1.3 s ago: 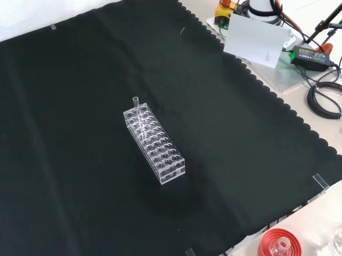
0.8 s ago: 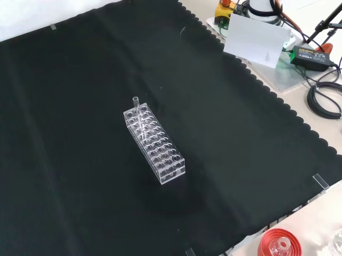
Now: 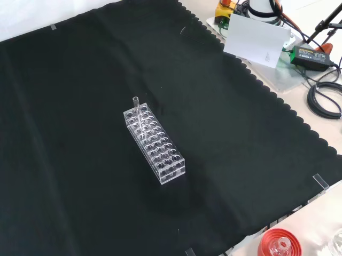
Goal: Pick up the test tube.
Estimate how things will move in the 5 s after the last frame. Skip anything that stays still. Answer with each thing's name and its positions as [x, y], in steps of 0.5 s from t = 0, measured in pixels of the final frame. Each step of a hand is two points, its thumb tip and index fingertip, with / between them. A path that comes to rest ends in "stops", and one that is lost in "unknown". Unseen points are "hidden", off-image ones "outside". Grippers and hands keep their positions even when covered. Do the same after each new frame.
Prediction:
white five-fingered robot hand: outside outside outside [139, 6]/[95, 11] [143, 20]/[102, 28] [147, 40]/[109, 53] [148, 55]/[113, 71] [150, 67]/[117, 84] [151, 79]/[120, 96] [149, 89]/[121, 107] [147, 95]/[123, 111]

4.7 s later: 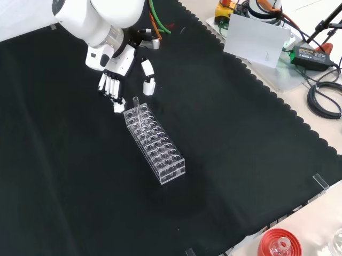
clear glass test tube: [140, 118] [140, 118] [140, 118] [140, 118] [141, 118] [141, 118] [140, 117] [139, 114] [137, 108] [135, 102] [131, 93]
white five-fingered robot hand: [148, 93]/[121, 110] [146, 96]/[125, 111] [146, 97]/[129, 110] [145, 100]/[130, 110] [143, 101]/[134, 108] [143, 104]/[135, 109] [141, 103]/[134, 108] [140, 100]/[134, 106] [138, 96]/[133, 101] [136, 90]/[130, 96] [133, 81]/[127, 86]

